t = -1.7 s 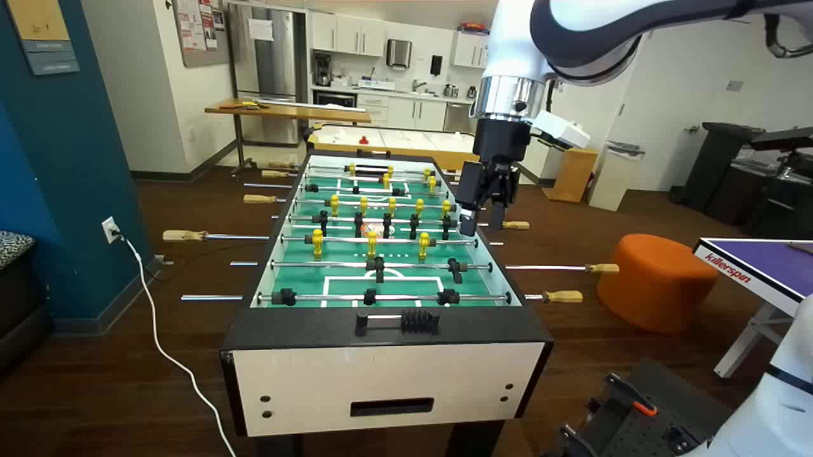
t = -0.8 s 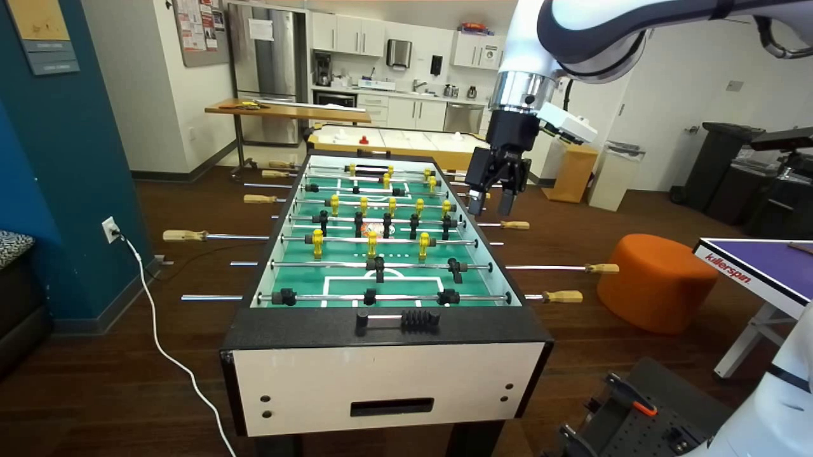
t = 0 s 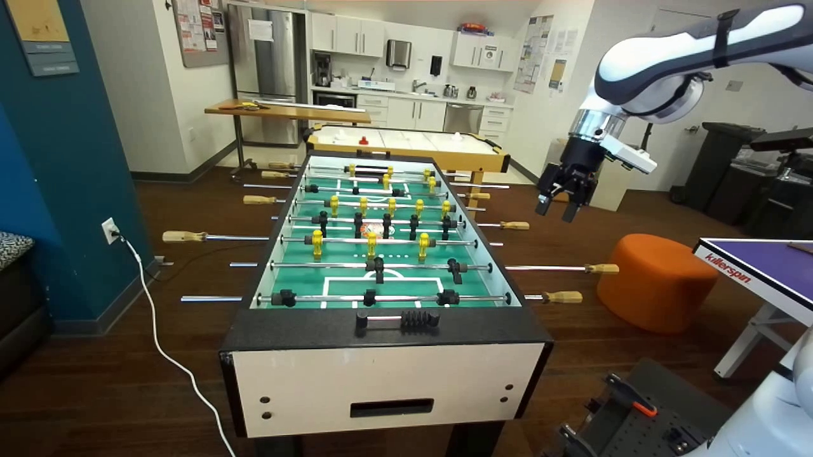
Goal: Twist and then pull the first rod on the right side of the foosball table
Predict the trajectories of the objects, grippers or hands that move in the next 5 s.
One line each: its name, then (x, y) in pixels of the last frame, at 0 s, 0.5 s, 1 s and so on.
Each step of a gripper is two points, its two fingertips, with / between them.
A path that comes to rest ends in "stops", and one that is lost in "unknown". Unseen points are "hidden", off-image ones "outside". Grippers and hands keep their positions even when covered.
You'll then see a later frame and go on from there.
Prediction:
gripper: (563, 220)/(540, 214) (578, 225)/(553, 218) (584, 217)/(560, 207) (606, 228)/(585, 216) (609, 235)/(587, 222) (617, 249)/(590, 234) (634, 269)/(603, 251) (634, 272)/(603, 253) (630, 276)/(602, 253) (630, 280)/(603, 257) (626, 280)/(600, 260)

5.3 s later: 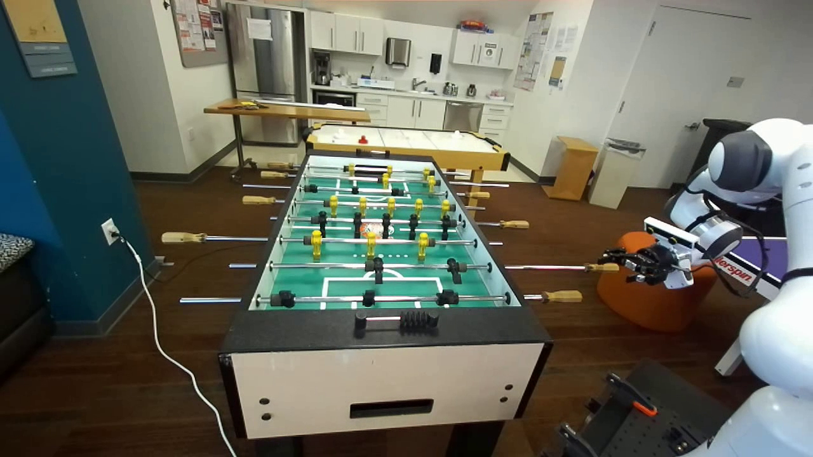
gripper: (626, 280)/(600, 263) (628, 285)/(602, 274) (622, 277)/(598, 271) (618, 273)/(596, 280) (616, 275)/(596, 284) (607, 274)/(594, 293) (599, 279)/(591, 303) (597, 281)/(589, 305) (590, 284)/(581, 308) (583, 281)/(575, 305) (579, 283)/(571, 306)

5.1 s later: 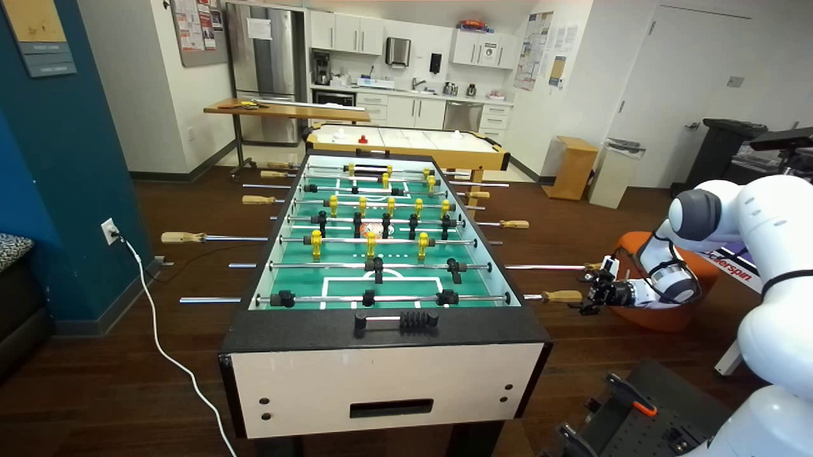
gripper: (578, 283)/(569, 306) (575, 284)/(566, 304) (569, 294)/(565, 304) (571, 296)/(566, 303) (575, 298)/(568, 302) (575, 299)/(567, 301) stops

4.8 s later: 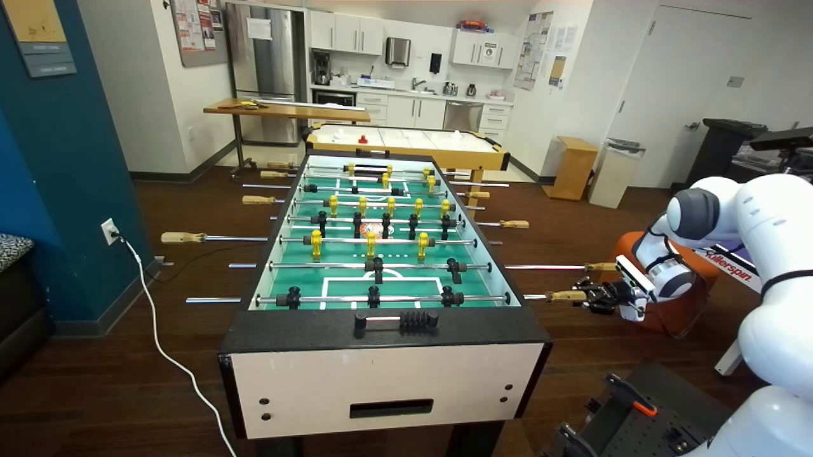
gripper: (574, 305)/(567, 296) (573, 306)/(569, 294) (573, 306)/(569, 294) (572, 305)/(570, 293) (571, 305)/(571, 293) (571, 305)/(571, 293) (570, 303)/(572, 293) (570, 304)/(575, 293) (586, 300)/(588, 291) (599, 294)/(593, 284) (612, 283)/(600, 269)

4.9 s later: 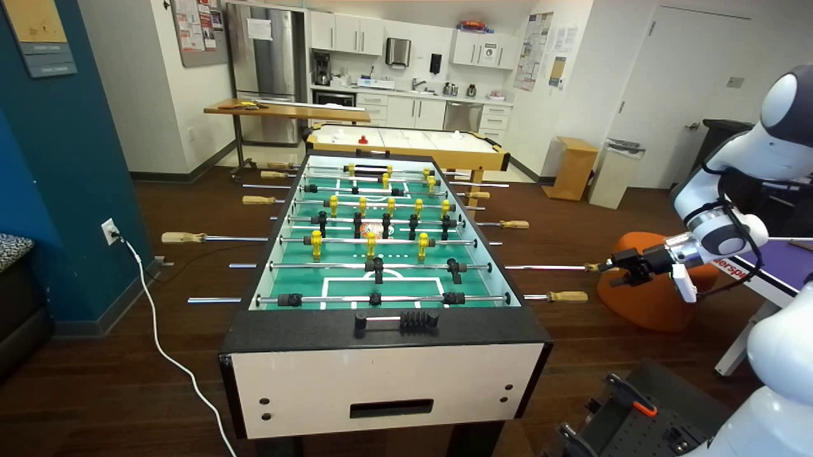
gripper: (611, 284)/(601, 271) (611, 280)/(598, 265) (612, 288)/(597, 269) (625, 303)/(600, 283) (624, 303)/(599, 283) (616, 311)/(590, 285) (608, 308)/(584, 282) (606, 306)/(583, 280) (593, 303)/(572, 279) (582, 306)/(563, 282) (577, 309)/(557, 286)

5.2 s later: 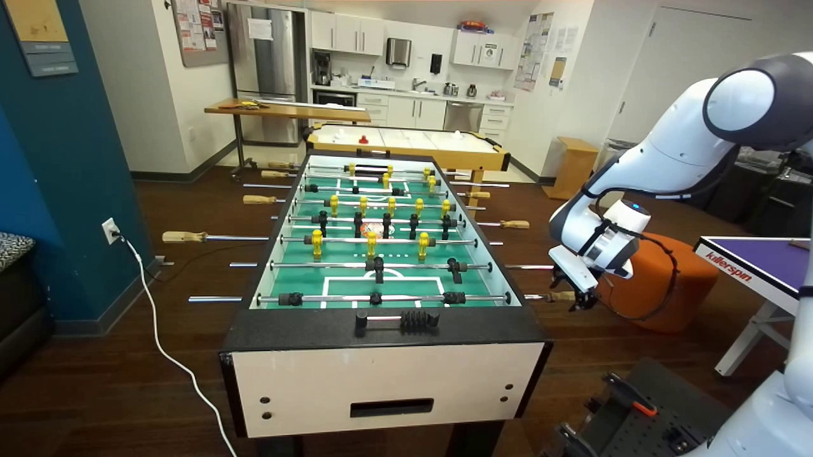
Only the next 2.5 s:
foosball rod with wooden handle and three black players: (389, 298) (389, 298) (393, 298) (414, 298) (434, 298) (434, 298)
gripper: (573, 310)/(555, 289) (564, 304)/(555, 294) (565, 304)/(558, 295) (585, 303)/(579, 295) (603, 303)/(596, 295) (615, 299)/(598, 280)

